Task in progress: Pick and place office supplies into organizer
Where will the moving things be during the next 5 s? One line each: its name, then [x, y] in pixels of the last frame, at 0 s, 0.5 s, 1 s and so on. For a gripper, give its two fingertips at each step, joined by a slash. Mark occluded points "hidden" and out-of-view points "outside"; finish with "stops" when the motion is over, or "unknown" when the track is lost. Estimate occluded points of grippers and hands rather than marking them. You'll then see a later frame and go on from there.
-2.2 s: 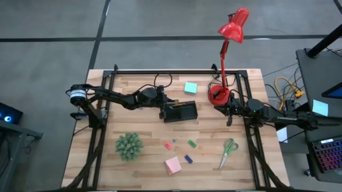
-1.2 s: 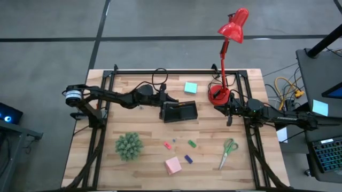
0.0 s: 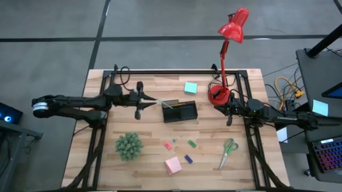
robot's left gripper: [155, 99]/[155, 101] [147, 97]/[147, 100] [144, 98]/[144, 100] stops
robot's right gripper: [214, 107]/[214, 107] [214, 106]/[214, 106] [214, 109]/[214, 109] [214, 109]/[214, 105] [214, 113]/[214, 110] [214, 123]/[216, 121] [213, 130]/[217, 129] [227, 136]/[232, 136] [225, 142]/[230, 143] [225, 139]/[230, 140] [222, 141]/[227, 142]

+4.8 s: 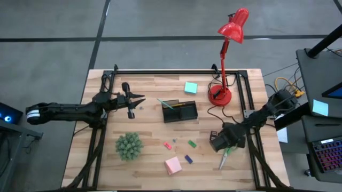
green-handled scissors: [228, 152] [227, 152] [227, 152] [227, 153] [226, 153] [222, 149] [212, 136] [205, 127] [201, 120] [199, 115] [197, 110]
robot's right gripper: [222, 140]/[227, 142] [223, 143]/[228, 144] [223, 145]/[226, 146] [224, 147]/[224, 147] [223, 146]/[223, 146] [217, 143]/[217, 143] [205, 132]/[206, 131] [199, 124]/[199, 124] [195, 118]/[195, 118] [194, 113]/[194, 113] [192, 108]/[192, 108]

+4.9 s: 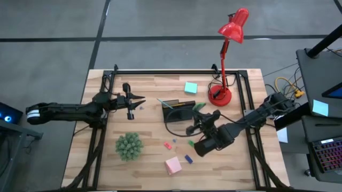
green-handled scissors: [197, 111] [195, 106] [193, 101] [191, 98] [186, 95] [180, 92] [175, 93] [173, 94] [173, 95] stops
robot's right gripper: [192, 109]/[193, 109] [191, 103]/[191, 103] [189, 98]/[189, 98] [184, 94]/[185, 94] [181, 93]/[181, 93] [175, 90]/[175, 90] [167, 93]/[167, 93] [166, 94]/[166, 93] [167, 94]/[167, 94] [169, 95]/[169, 94] [170, 94]/[170, 93]

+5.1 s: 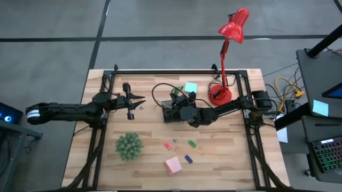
robot's right gripper: [171, 94]/[171, 93] [171, 95]/[171, 95] [172, 96]/[172, 96] [172, 97]/[172, 97] [172, 98]/[173, 97] [170, 99]/[173, 97] [170, 101]/[172, 99] [169, 106]/[172, 103] [169, 116]/[172, 112] [173, 132]/[175, 128] [183, 140]/[186, 136]

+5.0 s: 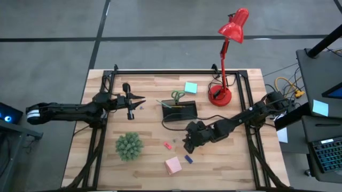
robot's right gripper: [183, 140]/[186, 136] [188, 144]/[191, 140] [189, 145]/[193, 141] [192, 147]/[196, 142] [191, 146]/[195, 140] [190, 145]/[193, 140] [190, 145]/[194, 140] [191, 147]/[194, 142] stops

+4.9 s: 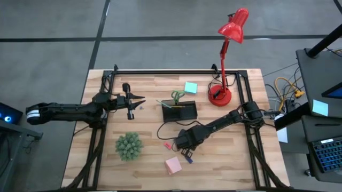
robot's right gripper: [193, 146]/[194, 145] [193, 146]/[194, 145] [192, 146]/[193, 145] [192, 146]/[193, 144] [192, 146]/[193, 145] [189, 146]/[189, 145] [184, 141]/[185, 140] [179, 131]/[179, 130] [173, 121]/[173, 120] [173, 116]/[173, 115] [174, 115]/[174, 114]

